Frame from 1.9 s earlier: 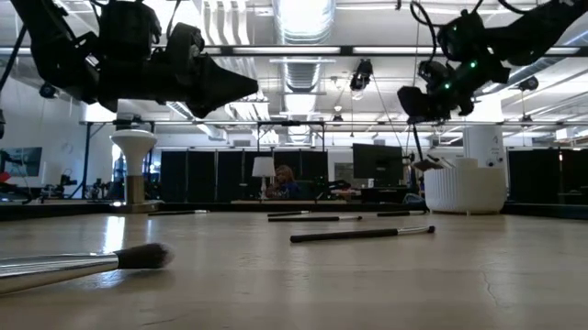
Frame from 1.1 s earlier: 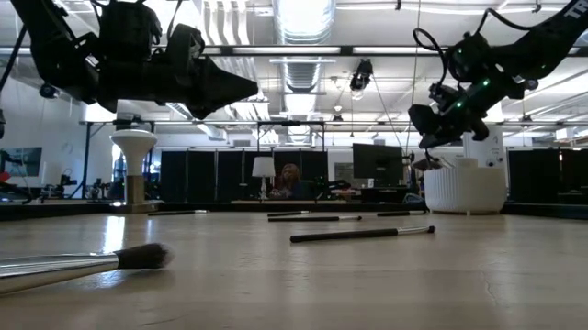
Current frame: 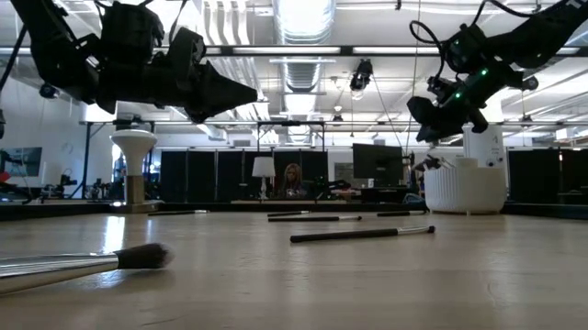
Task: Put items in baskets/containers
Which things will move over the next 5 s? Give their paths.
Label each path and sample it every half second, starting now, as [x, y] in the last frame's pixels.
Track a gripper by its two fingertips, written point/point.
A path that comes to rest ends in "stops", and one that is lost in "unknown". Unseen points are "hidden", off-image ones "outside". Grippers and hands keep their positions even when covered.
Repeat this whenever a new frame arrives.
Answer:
thin black makeup brush: [314, 219] [314, 219] [314, 219] [314, 219] [313, 218] [309, 203] [305, 183] [285, 115] [269, 57] [270, 46] [272, 38]
robot's left gripper: [255, 98]/[255, 95] [275, 124]/[276, 122] [296, 195]/[296, 195] [278, 211]/[281, 212] [264, 225]/[264, 226] [263, 216]/[263, 216] [263, 182]/[263, 182] [256, 120]/[256, 120] [241, 83]/[241, 83] [242, 74]/[242, 74] [244, 67]/[244, 67]
robot's right gripper: [417, 140]/[424, 141] [406, 104]/[406, 104] [394, 85]/[394, 85] [394, 85]/[394, 85] [394, 85]/[394, 85] [393, 86]/[394, 86] [393, 85]/[393, 85] [373, 74]/[373, 74] [321, 49]/[322, 58] [290, 24]/[291, 39] [291, 7]/[292, 22]

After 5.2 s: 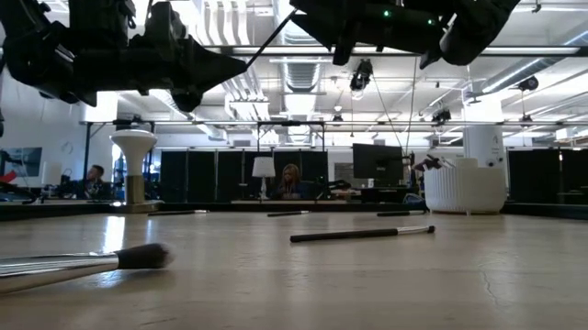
thin black makeup brush: [272, 38] [270, 41] [294, 38] [366, 96] [407, 133] [426, 156] [434, 167] [435, 170] [436, 177] stops
robot's left gripper: [244, 67]/[244, 67] [245, 67]/[245, 67] [244, 79]/[244, 79] [244, 81]/[244, 81] [244, 89]/[244, 89] [244, 89]/[244, 89] [244, 89]/[244, 89] [244, 89]/[244, 89] [248, 96]/[248, 96] [248, 102]/[249, 96] [238, 122]/[240, 120]
robot's right gripper: [290, 2]/[291, 16] [269, 19]/[270, 23] [293, 15]/[293, 16] [366, 76]/[366, 77] [404, 124]/[405, 124] [420, 144]/[420, 144] [419, 146]/[419, 146] [422, 148]/[423, 149] [416, 164]/[420, 164] [424, 136]/[433, 136] [413, 108]/[413, 109]

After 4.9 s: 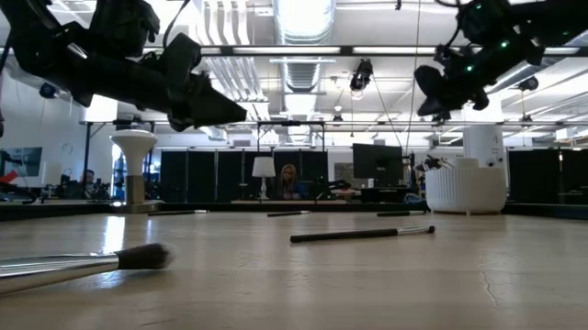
thin black makeup brush: [178, 213] [178, 213] [178, 213] [179, 213] [180, 213] [179, 213] [177, 212] [196, 178] [221, 124] [225, 82] [224, 49]
robot's left gripper: [243, 117]/[244, 113] [219, 151]/[219, 151] [216, 181]/[220, 182] [197, 200]/[204, 202] [193, 207]/[200, 209] [197, 209]/[204, 211] [202, 211]/[202, 211] [226, 166]/[226, 166] [241, 94]/[241, 94] [236, 41]/[236, 41] [231, 2]/[231, 2]
robot's right gripper: [418, 114]/[418, 114] [407, 96]/[407, 96] [405, 97]/[405, 97] [405, 96]/[405, 96] [405, 97]/[405, 97] [405, 97]/[405, 97] [405, 97]/[405, 97] [404, 96]/[404, 96] [388, 83]/[389, 83] [333, 45]/[333, 48] [271, 15]/[272, 31]

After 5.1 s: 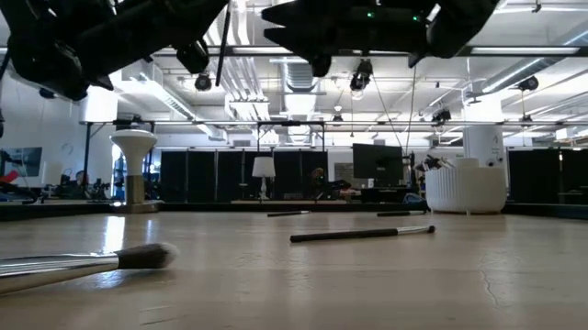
thin black makeup brush: [224, 42] [247, 55] [255, 57] [300, 66] [342, 97] [385, 127] [428, 158] [432, 170] [436, 176] stops
robot's left gripper: outside [259, 0]/[259, 0] outside [259, 25]/[259, 21] [258, 34]/[258, 31] [258, 35]/[258, 32] [259, 36]/[259, 33] [259, 37]/[259, 34] [259, 37]/[259, 35] [259, 41]/[259, 38] [265, 74]/[265, 72]
robot's right gripper: [262, 15]/[264, 32] [249, 7]/[250, 25] [250, 19]/[250, 21] [292, 36]/[292, 37] [383, 78]/[383, 78] [411, 116]/[412, 116] [416, 135]/[417, 135] [418, 153]/[419, 153] [416, 149]/[423, 149] [422, 147]/[423, 147] [416, 134]/[417, 134]

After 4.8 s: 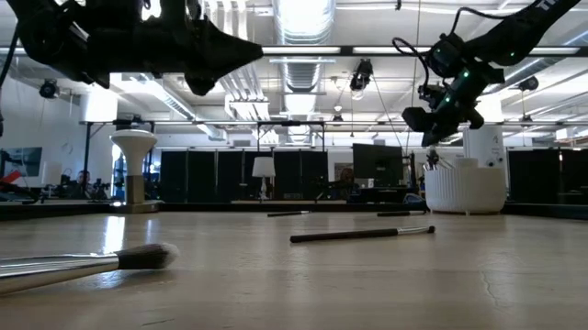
thick makeup brush with silver ferrule: [73, 268] [73, 268] [73, 268] [73, 268] [73, 268] [90, 241] [130, 173] [170, 117] [209, 106] [249, 95] [250, 98]
robot's left gripper: [260, 53]/[260, 50] [258, 113]/[258, 112] [210, 172]/[210, 172] [157, 202]/[152, 200] [171, 218]/[167, 218] [129, 260]/[119, 268] [127, 170]/[127, 170] [227, 71]/[227, 71] [260, 55]/[260, 55] [258, 64]/[258, 64] [255, 70]/[255, 70]
robot's right gripper: [422, 146]/[423, 146] [400, 102]/[401, 103] [400, 95]/[400, 96] [400, 96]/[400, 96] [399, 95]/[400, 95] [399, 95]/[400, 95] [399, 95]/[399, 95] [392, 89]/[392, 89] [344, 74]/[344, 76] [279, 92]/[283, 105] [260, 79]/[265, 96]

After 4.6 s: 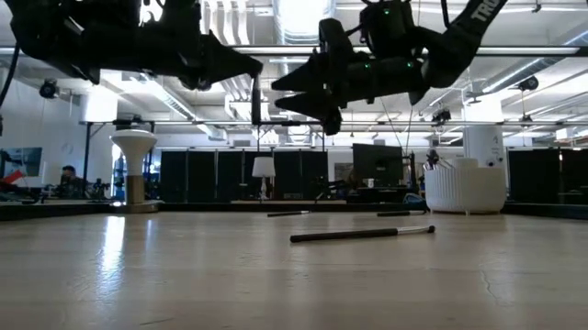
thick makeup brush with silver ferrule: [256, 93] [248, 99] [240, 106] [240, 106] [241, 106] [248, 102] [301, 95] [412, 95] [468, 115] [485, 135] [492, 149]
robot's left gripper: [258, 66]/[258, 66] [256, 68]/[256, 68] [254, 70]/[254, 70] [255, 66]/[255, 66] [256, 64]/[256, 64] [254, 59]/[255, 57] [237, 62]/[238, 58] [227, 63]/[228, 61] [228, 63]/[228, 62] [228, 67]/[228, 66] [228, 68]/[228, 67]
robot's right gripper: [272, 87]/[274, 103] [258, 81]/[263, 97] [243, 78]/[248, 94] [242, 74]/[248, 88] [243, 78]/[245, 82] [246, 80]/[247, 83] [291, 65]/[293, 68] [412, 74]/[415, 75] [464, 97]/[468, 97] [476, 115]/[480, 114] [483, 129]/[488, 128]

